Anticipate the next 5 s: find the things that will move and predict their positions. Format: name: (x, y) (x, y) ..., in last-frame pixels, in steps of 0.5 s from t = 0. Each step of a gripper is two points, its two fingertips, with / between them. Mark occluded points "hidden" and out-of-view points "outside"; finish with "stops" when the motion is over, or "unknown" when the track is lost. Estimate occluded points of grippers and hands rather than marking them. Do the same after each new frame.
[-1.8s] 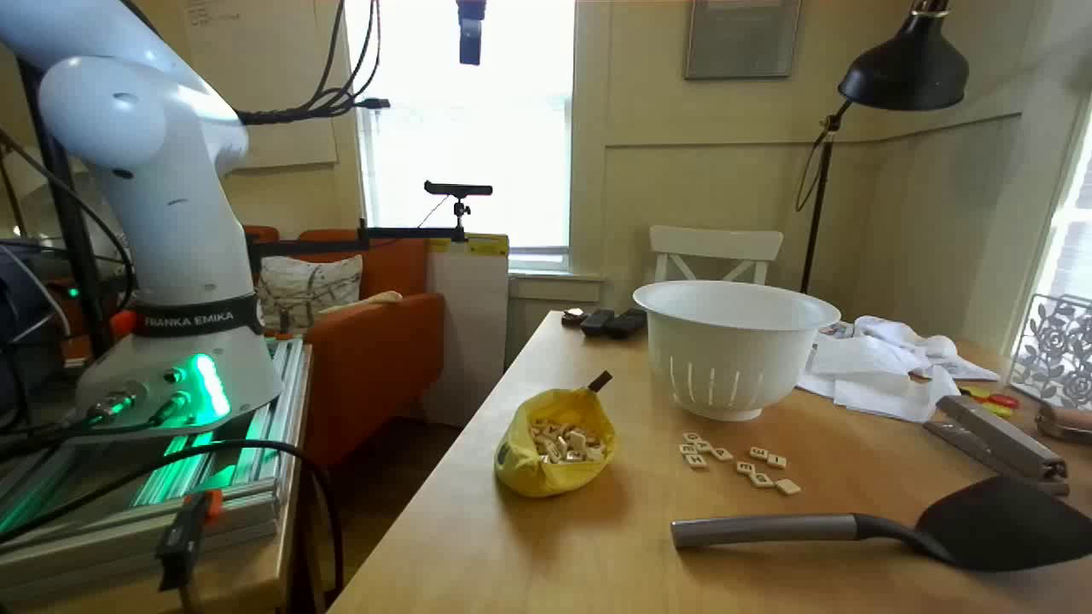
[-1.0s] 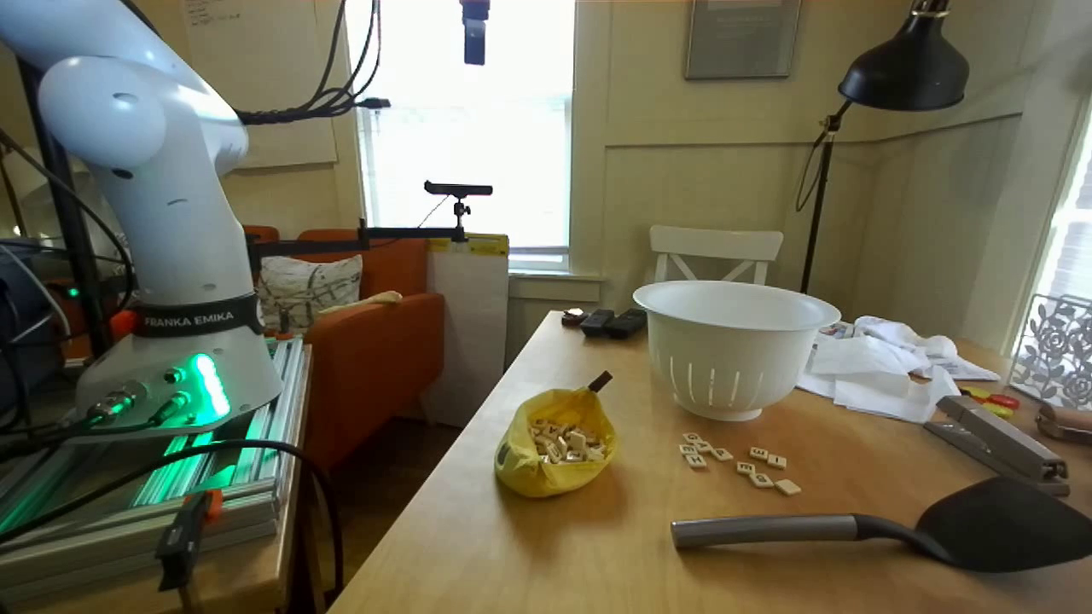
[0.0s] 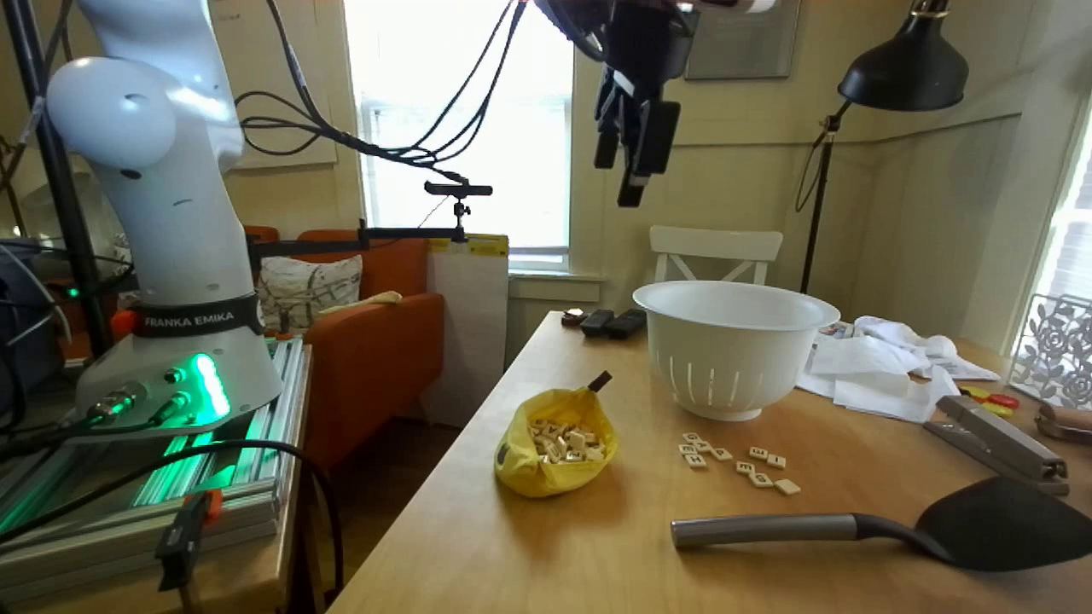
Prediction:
gripper: (626, 205)/(603, 170) (642, 202)/(617, 168) (702, 227)/(680, 174) (802, 356)/(762, 280) (886, 489)/(829, 395) (878, 498)/(821, 403) (804, 580)/(767, 468) (722, 581)/(710, 468) (732, 591)/(715, 480) (726, 581)/(707, 478) (710, 548)/(696, 479)

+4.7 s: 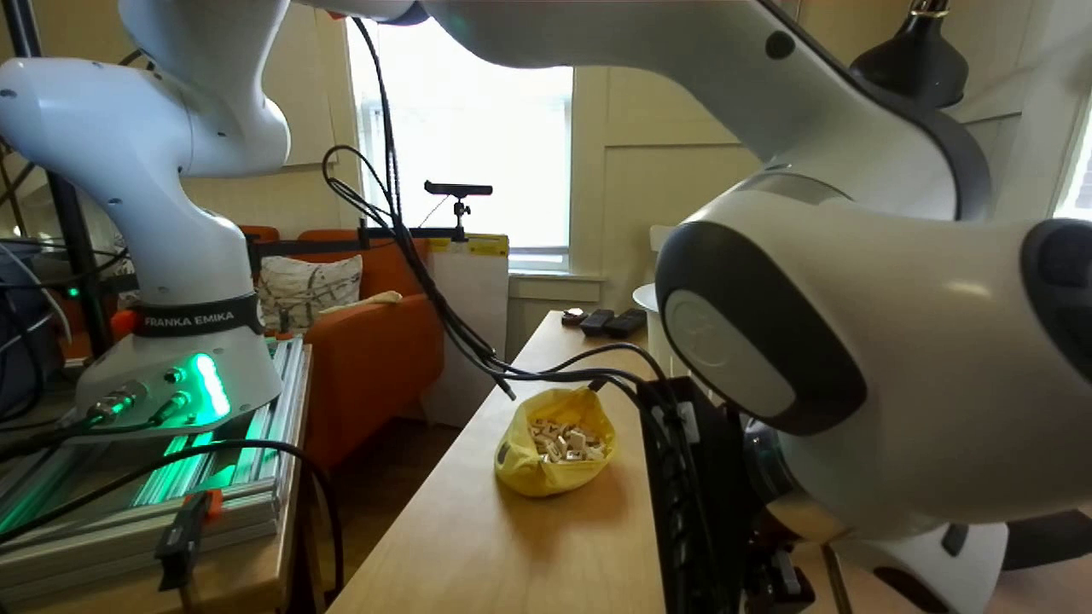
black spatula with grey handle: (901, 527) (901, 527) (901, 527) (901, 527) (897, 515) (888, 486) (894, 404) (798, 459) stops
gripper: (720, 569)/(702, 475) (709, 543)/(695, 477) (715, 527)/(705, 479) (713, 530)/(704, 488) (699, 519)/(693, 492) (704, 503)/(698, 478) (794, 432)/(775, 409) (891, 393)/(858, 378) (892, 433)/(833, 409) (838, 535)/(739, 463) (802, 549)/(714, 480)

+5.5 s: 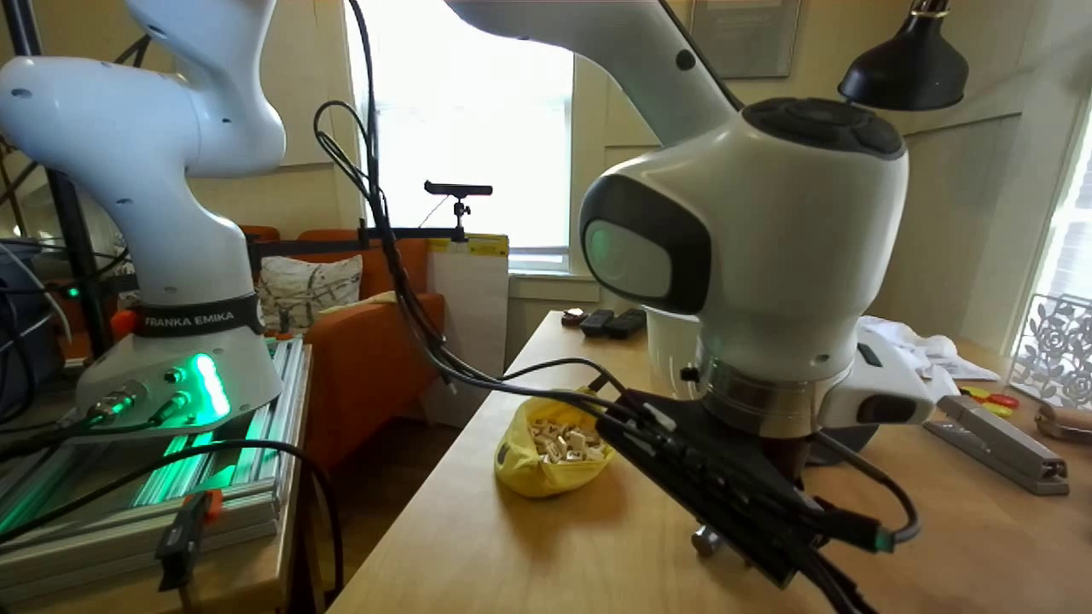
black spatula with grey handle: (792, 462) (809, 450) (892, 345) hidden hidden hidden hidden hidden hidden hidden hidden
gripper: (751, 559)/(703, 520) (740, 531)/(716, 513) (904, 403)/(869, 394) outside outside outside outside outside outside outside outside

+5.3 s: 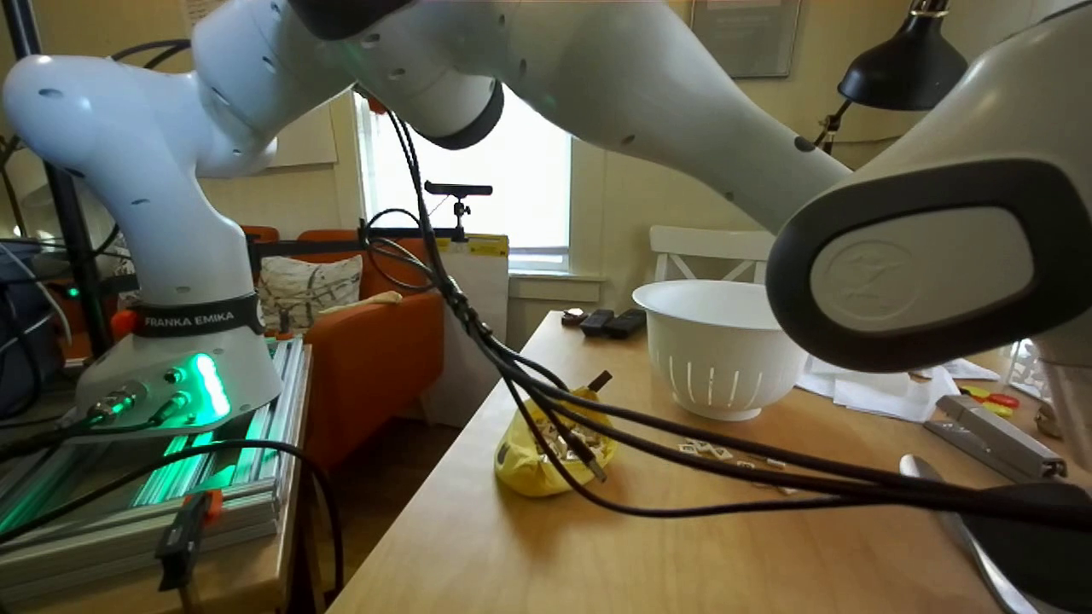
black spatula with grey handle: (1085, 587) (1013, 595) (969, 600) hidden hidden hidden (1014, 594) (1020, 597) hidden hidden (822, 612)
metal spoon: (962, 532) (908, 517) (875, 508) (875, 508) (875, 508) hidden hidden hidden hidden hidden (875, 508)
gripper: outside outside outside outside outside outside/(815, 604) outside/(817, 596) outside outside outside outside

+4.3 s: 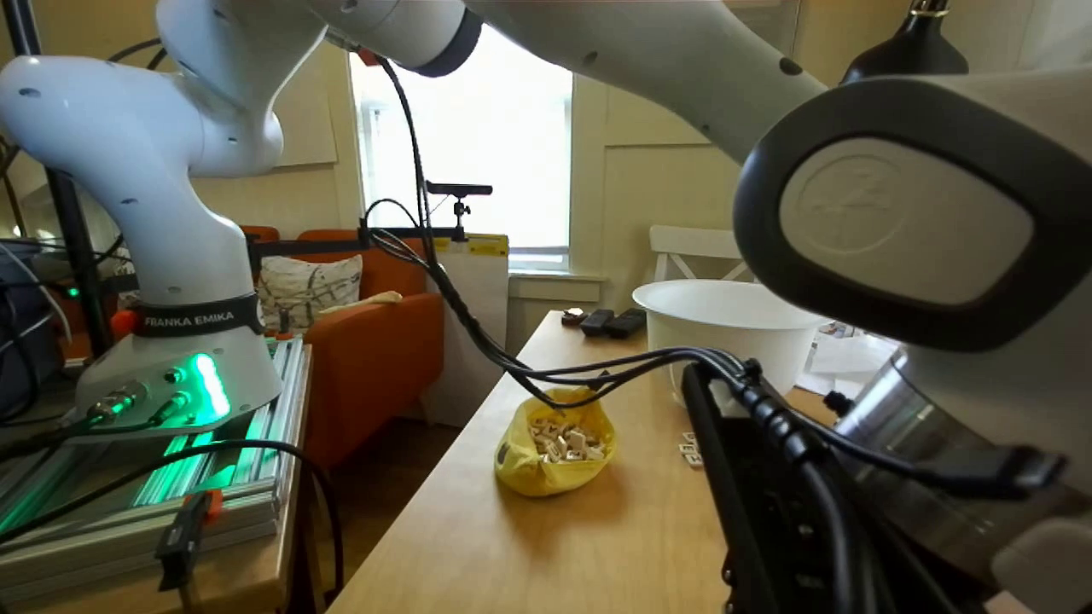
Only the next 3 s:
black spatula with grey handle: hidden (822, 612) (787, 598) (744, 575) (730, 566) stops
gripper: outside outside outside/(536, 604) (507, 602)/(509, 573) (503, 600)/(506, 540) (557, 525)/(545, 436) (615, 290)/(571, 244)

